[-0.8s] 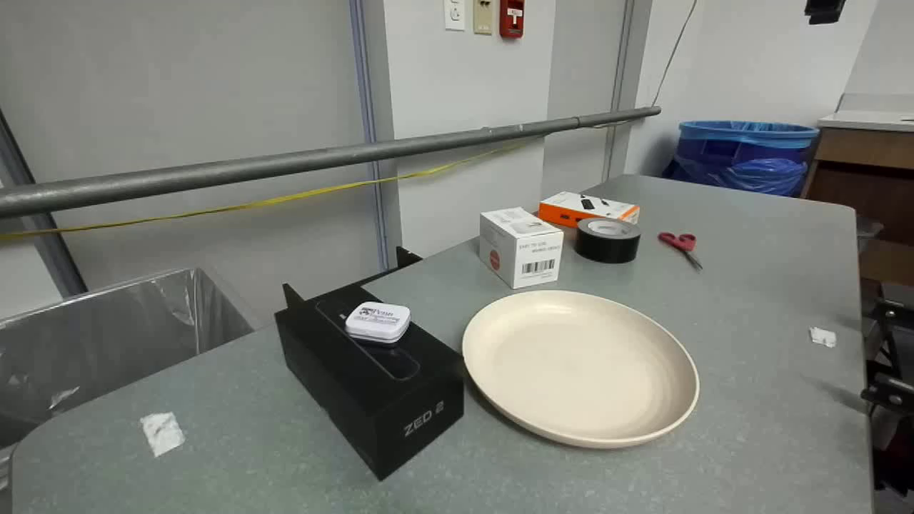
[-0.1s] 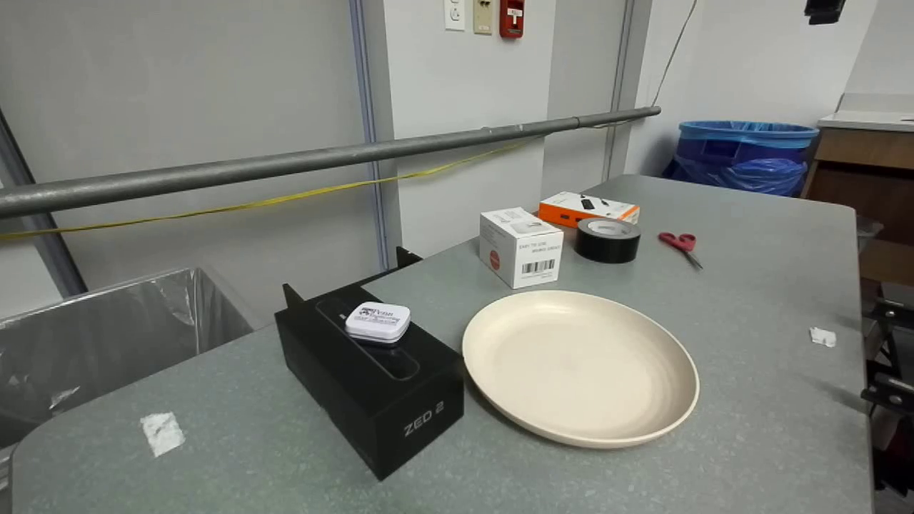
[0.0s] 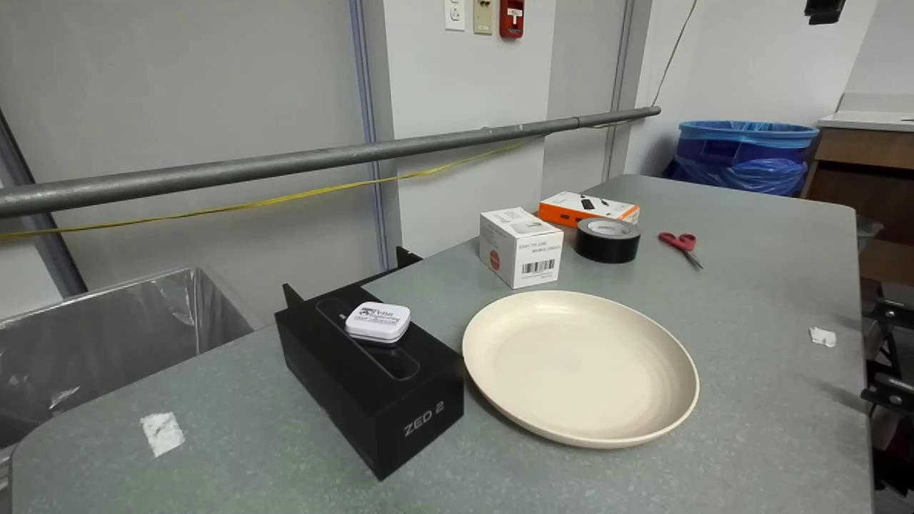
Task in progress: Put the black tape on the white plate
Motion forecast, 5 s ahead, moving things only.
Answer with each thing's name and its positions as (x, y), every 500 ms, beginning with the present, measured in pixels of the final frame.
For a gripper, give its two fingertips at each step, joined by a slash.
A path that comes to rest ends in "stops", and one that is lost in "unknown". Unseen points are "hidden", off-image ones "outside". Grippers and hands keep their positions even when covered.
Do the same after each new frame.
black tape roll: (607, 240) (607, 240) (607, 240) (607, 240) (607, 240) (607, 240) (607, 240) (608, 240) (610, 236) (614, 205) (620, 227)
gripper: (826, 17)/(823, 10) (752, 63)/(743, 61) (698, 131)/(681, 138) (692, 137)/(674, 145) (668, 180)/(649, 196) (643, 213)/(624, 231) (623, 227)/(604, 245) (607, 239)/(595, 251) (600, 243)/(595, 248) (605, 209)/(601, 214) (619, 234)/(621, 242)

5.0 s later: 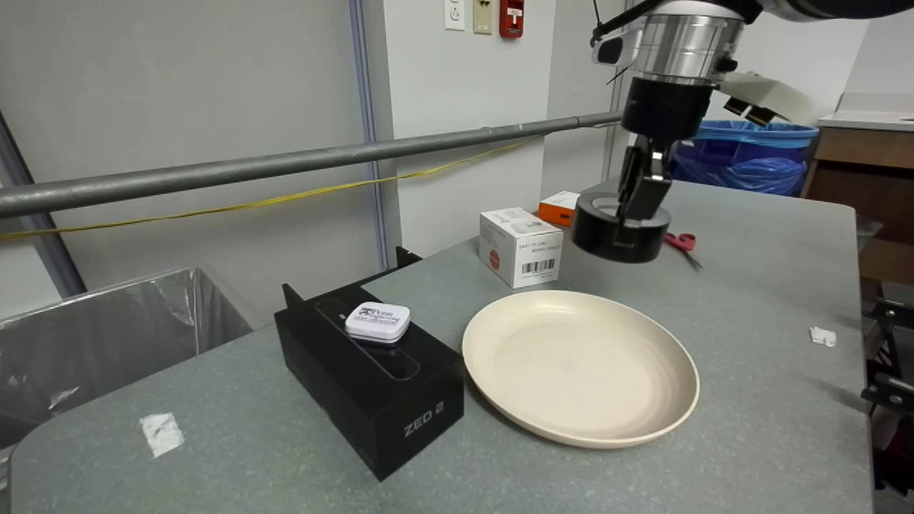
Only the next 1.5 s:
black tape roll: (620, 227) (627, 291) (605, 324) (577, 343)
gripper: (619, 234)/(621, 242) (637, 305)/(646, 319) (621, 339)/(632, 355) (581, 358)/(593, 378)

